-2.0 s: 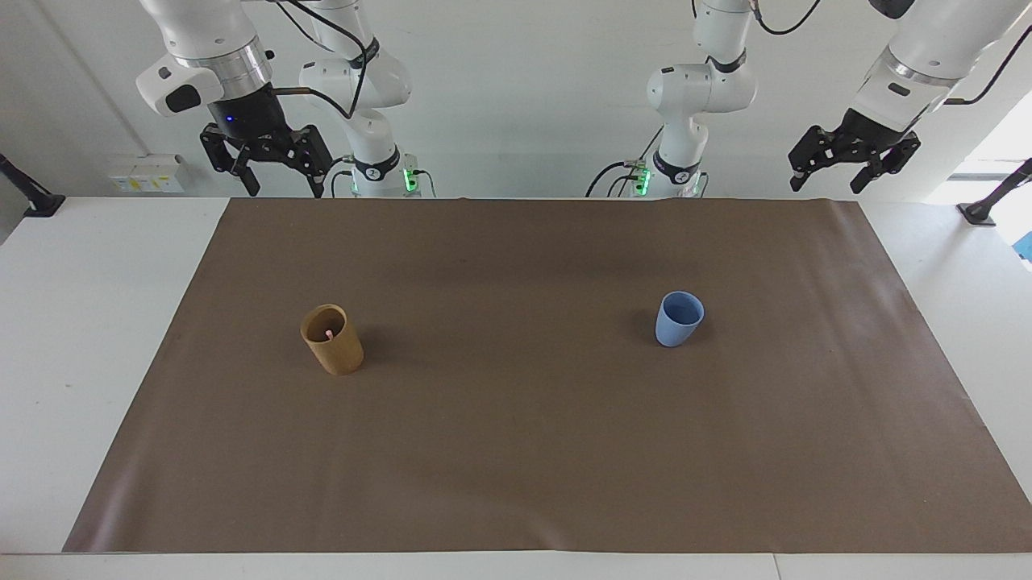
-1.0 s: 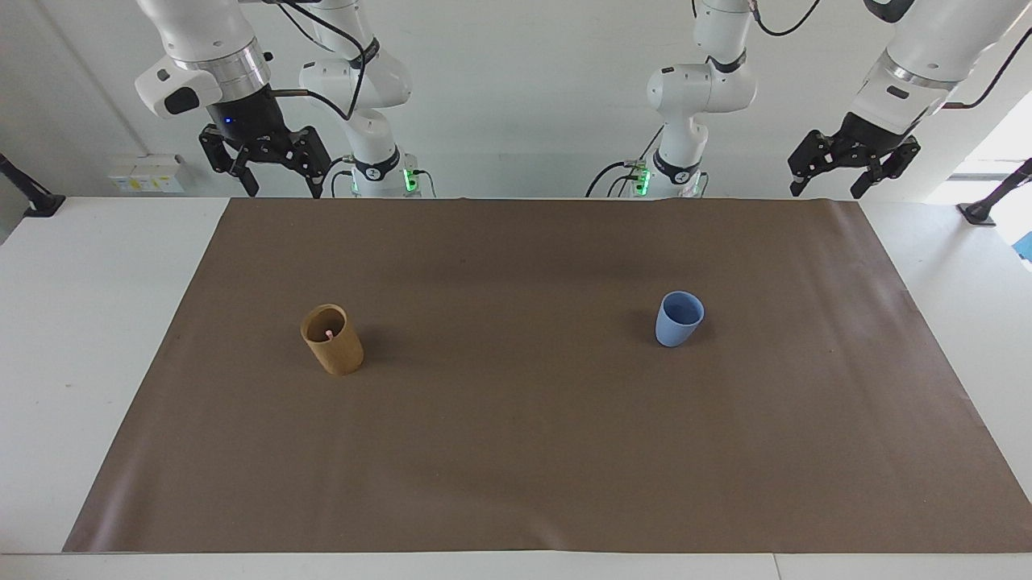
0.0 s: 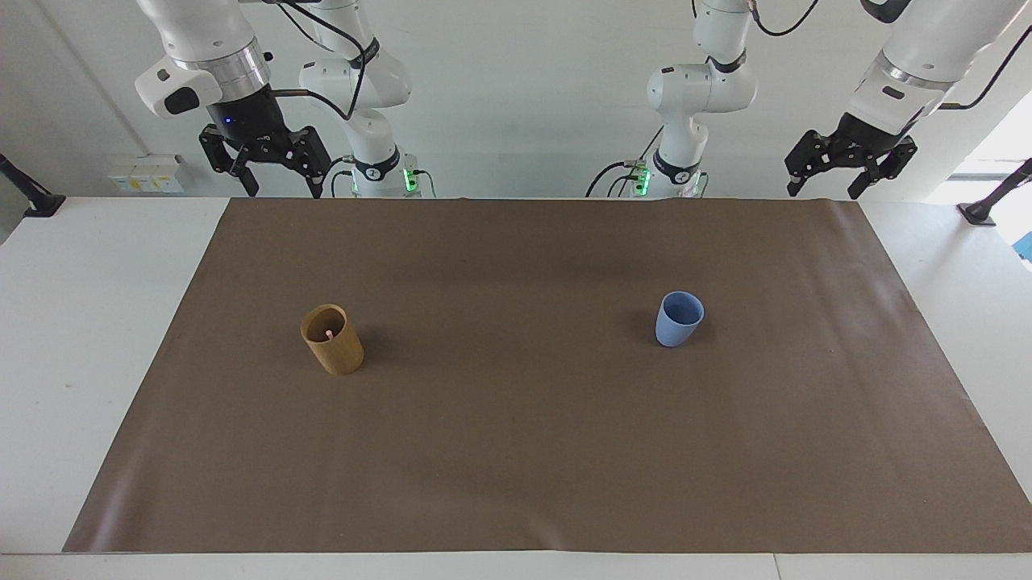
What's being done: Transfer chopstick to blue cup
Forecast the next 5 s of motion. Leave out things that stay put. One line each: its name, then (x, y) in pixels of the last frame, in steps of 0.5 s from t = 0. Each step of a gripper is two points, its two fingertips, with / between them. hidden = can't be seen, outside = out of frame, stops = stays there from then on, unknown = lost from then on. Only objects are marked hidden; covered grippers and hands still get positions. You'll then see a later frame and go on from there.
blue cup: (679, 319) (679, 319) (679, 319) (679, 319) (679, 319) (679, 319) (679, 319) (684, 317) (626, 297) (549, 291) (525, 295)
robot's left gripper: (796, 192)/(853, 193) (790, 200)/(845, 202) (763, 251)/(812, 250) (725, 291)/(768, 285) (688, 313)/(728, 305) (684, 314)/(723, 306) (685, 317)/(706, 312) (699, 316)/(701, 316) (651, 292)/(653, 292) (560, 286)/(562, 285) (542, 293)/(544, 292)
robot's right gripper: (256, 192)/(316, 195) (256, 192)/(316, 195) (256, 192)/(316, 195) (256, 192)/(315, 195) (253, 192)/(313, 195) (253, 192)/(313, 195) (253, 192)/(313, 195) (253, 192)/(313, 195) (253, 192)/(312, 195) (253, 192)/(312, 195) (253, 219)/(313, 221)

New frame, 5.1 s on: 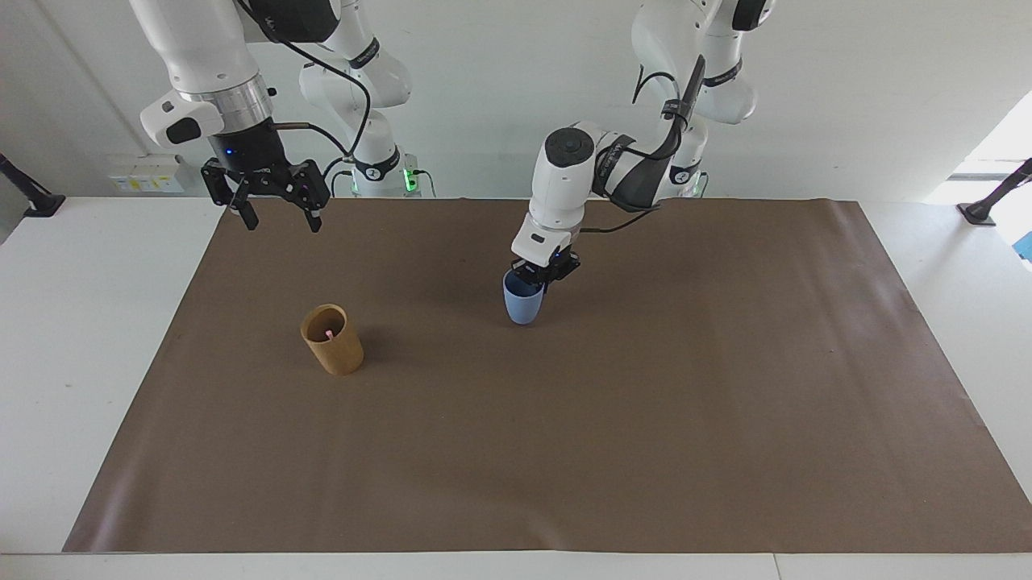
pink chopstick: (334, 345) (334, 345) (334, 345) (334, 345) (334, 345) (334, 345) hidden (339, 342) (325, 303) (329, 286) (456, 264)
robot's left gripper: (540, 293)/(542, 293) (532, 298)/(548, 295) (536, 297)/(578, 288) (615, 282)/(660, 272) (706, 280)/(753, 274) (770, 266)/(820, 265) (794, 216)/(849, 216) (805, 189)/(862, 189) stops
robot's right gripper: (255, 226)/(314, 228) (266, 294)/(326, 291) (279, 333)/(336, 329) (304, 333)/(358, 325) (310, 334)/(349, 327) (317, 342)/(339, 338) (324, 345)/(329, 344) (316, 344)/(322, 343) (295, 292)/(301, 291) (301, 269)/(307, 269) (439, 249)/(444, 247)

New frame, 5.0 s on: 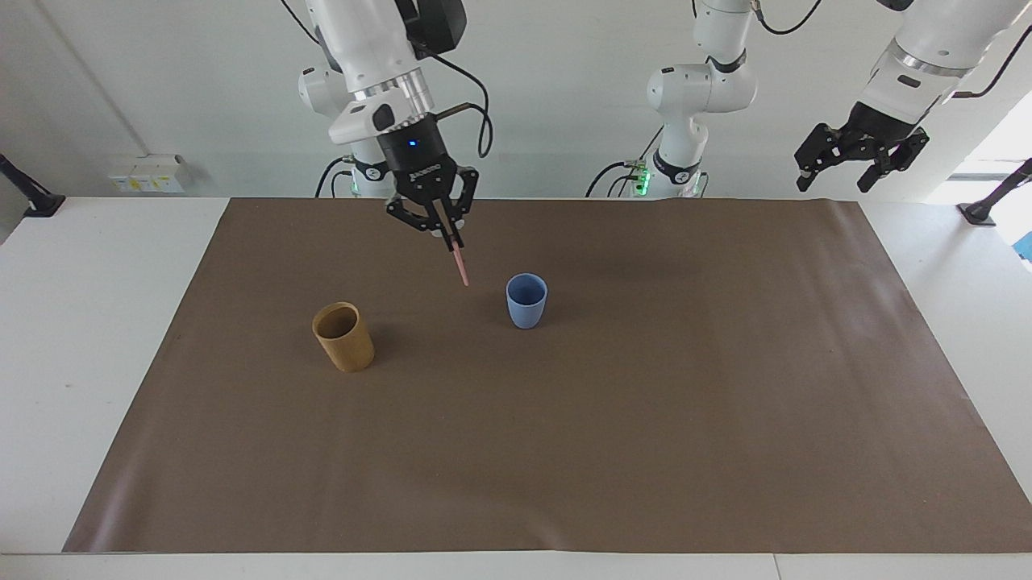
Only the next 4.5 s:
pink chopstick: (461, 263) (527, 274) (522, 283) (522, 290) (532, 303) stops
robot's right gripper: (447, 249)/(452, 247) (534, 260)/(539, 258) (536, 272)/(540, 269) (538, 278)/(546, 271) (530, 282)/(559, 257) (466, 272)/(512, 243) (350, 208)/(408, 187) (309, 192)/(370, 191) (273, 183)/(331, 189) (274, 181)/(331, 186)

